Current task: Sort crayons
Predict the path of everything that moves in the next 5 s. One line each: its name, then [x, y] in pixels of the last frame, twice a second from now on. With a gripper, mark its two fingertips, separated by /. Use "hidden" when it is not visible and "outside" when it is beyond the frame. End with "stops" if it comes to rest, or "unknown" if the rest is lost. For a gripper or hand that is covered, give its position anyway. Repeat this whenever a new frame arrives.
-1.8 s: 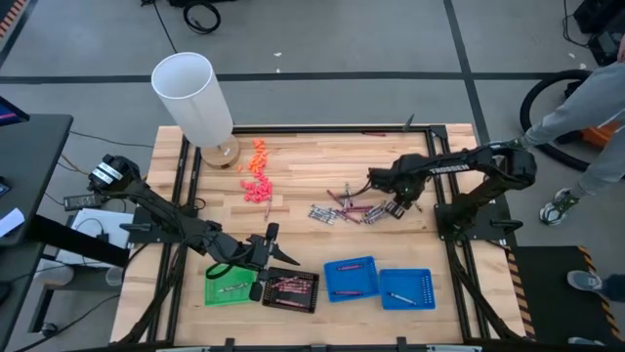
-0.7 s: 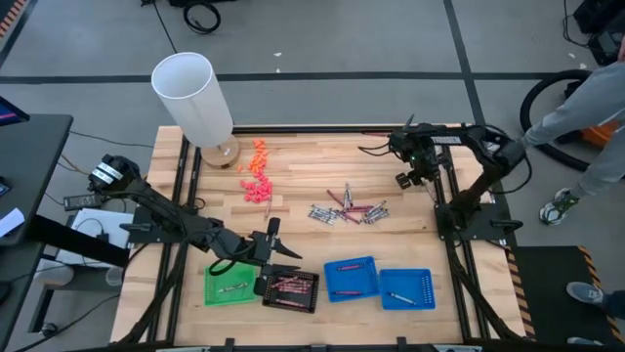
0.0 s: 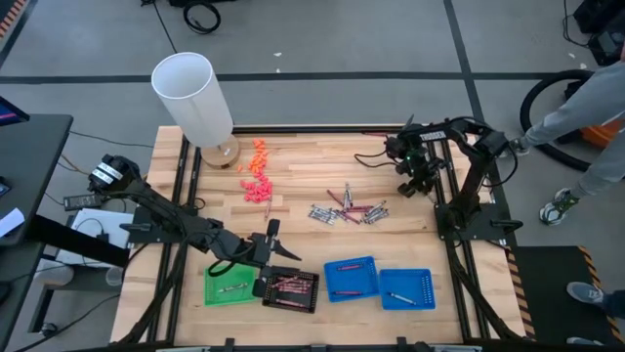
beige crayon: [426, 195] [424, 197] [425, 195] [407, 195] hidden hidden [401, 270] hidden hidden hidden hidden
robot's right gripper: [425, 196]/[429, 193] [424, 198]/[425, 197] [424, 193]/[425, 192] [406, 195]/[408, 193] [391, 218]/[392, 216] [388, 248]/[389, 246] [399, 274]/[400, 272] [412, 287]/[413, 285] [415, 288]/[416, 286] [413, 289]/[414, 283] [398, 274]/[399, 268]

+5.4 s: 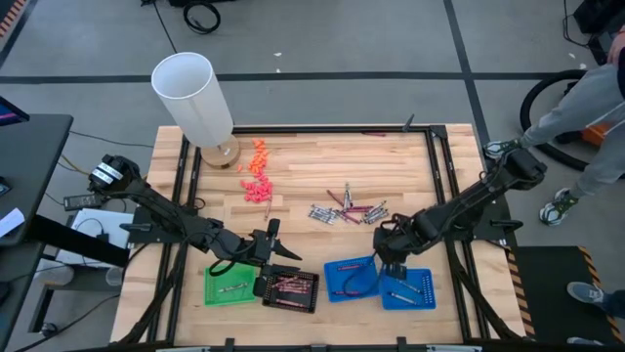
pink crayon: [268, 207] [268, 207] hidden hidden [268, 207] [268, 207] [268, 207] [268, 207] [282, 229] [296, 250] [295, 274]
robot's left gripper: [302, 260]/[300, 269] [302, 258]/[301, 267] [300, 217]/[303, 223] [275, 217]/[279, 221] [265, 209]/[270, 212] [264, 205]/[269, 208] [265, 210]/[270, 213] [265, 215]/[269, 218] [269, 220]/[269, 220] [293, 246]/[293, 247] [286, 275]/[286, 276]
robot's right gripper: [387, 255]/[388, 249] [374, 239]/[374, 235] [363, 226]/[364, 221] [357, 222]/[359, 217] [357, 220]/[359, 216] [357, 223]/[358, 218] [356, 225]/[358, 220] stops

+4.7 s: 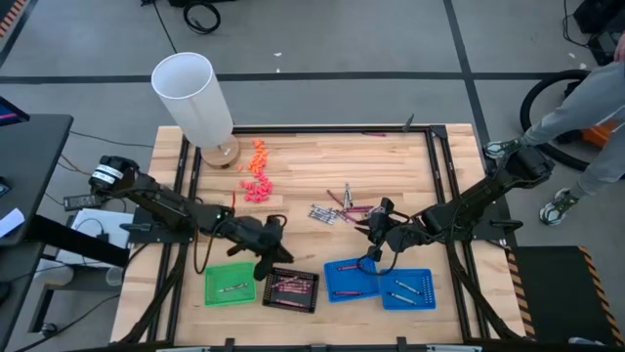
pink crayon: [302, 259] [290, 284] [289, 286] stops
gray crayon: [320, 219] [320, 219] [320, 219] [320, 219] [320, 219] hidden hidden hidden hidden [314, 232] [305, 241]
robot's left gripper: [293, 260]/[293, 261] [282, 281]/[282, 282] [279, 279]/[279, 287] [298, 256]/[298, 265] [311, 230]/[311, 239] [321, 216]/[321, 224] [322, 218]/[321, 226] [321, 222]/[320, 230] [313, 230]/[313, 233] [312, 232]/[312, 233] [307, 241]/[307, 241]

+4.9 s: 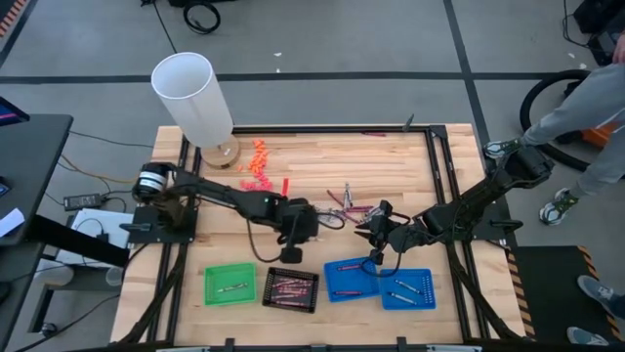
gray crayon: [309, 238] [292, 256] hidden hidden hidden hidden [230, 279] stops
robot's left gripper: [308, 239]/[308, 239] [290, 257]/[290, 257] [260, 275]/[260, 276] [235, 274]/[235, 275] [228, 276]/[229, 281] [247, 272]/[248, 281] [276, 249]/[277, 258] [304, 225]/[304, 234] [317, 216]/[317, 225] [323, 217]/[322, 225] [322, 219]/[321, 227]

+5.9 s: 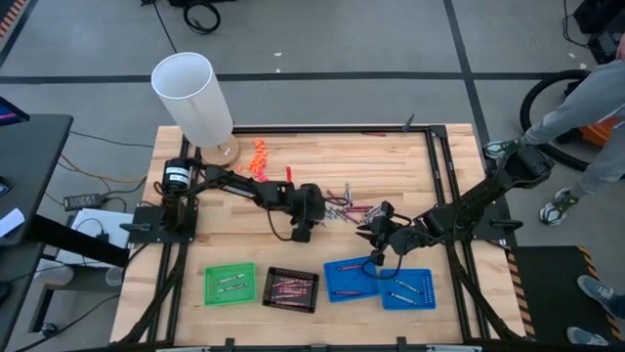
gray crayon: [322, 217] [316, 221] [308, 228] [294, 242] [280, 258] hidden hidden hidden hidden [232, 281] [232, 281]
robot's left gripper: [319, 218]/[317, 226] [313, 222]/[312, 229] [309, 228]/[309, 228] [297, 240]/[297, 240] [258, 266]/[258, 267] [237, 278]/[237, 279] [232, 275]/[232, 277] [228, 277]/[230, 282] [241, 262]/[242, 272] [264, 245]/[265, 255] [291, 226]/[291, 235]

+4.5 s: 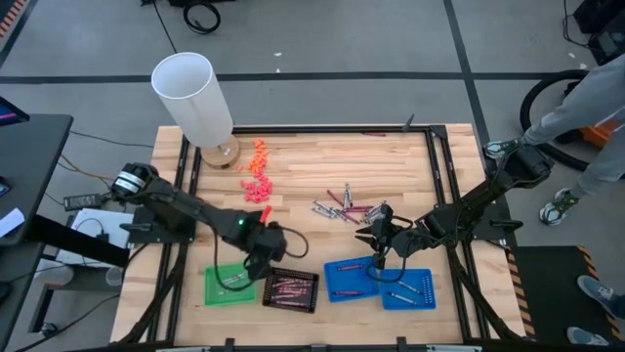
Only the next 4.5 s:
robot's left gripper: [264, 245]/[265, 255] [291, 226]/[291, 235] [306, 213]/[307, 222] [322, 203]/[324, 212] [333, 205]/[334, 213] [334, 190]/[334, 198] [333, 188]/[334, 196] [335, 192]/[336, 197] [332, 195]/[332, 200] [327, 203]/[327, 208]

